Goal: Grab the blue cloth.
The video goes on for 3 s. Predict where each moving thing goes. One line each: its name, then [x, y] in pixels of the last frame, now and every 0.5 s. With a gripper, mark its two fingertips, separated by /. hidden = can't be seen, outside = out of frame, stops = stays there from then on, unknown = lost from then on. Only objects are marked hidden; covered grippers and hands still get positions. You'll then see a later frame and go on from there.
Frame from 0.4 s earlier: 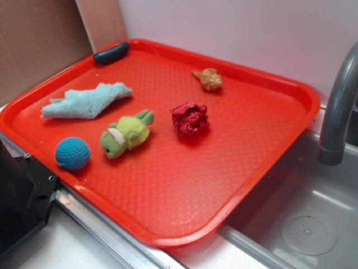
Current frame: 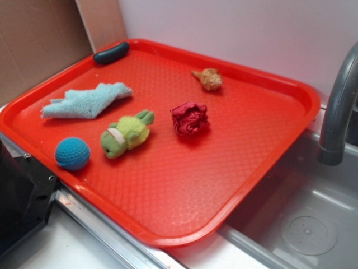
light blue cloth: [87, 102] [87, 102] [87, 102] [86, 103] [81, 103] [65, 67] [53, 32]
black robot gripper: outside outside [101, 115]/[66, 78] [102, 119]/[72, 87] [97, 119]/[78, 98] [84, 77]/[69, 63] [76, 38]/[59, 27]

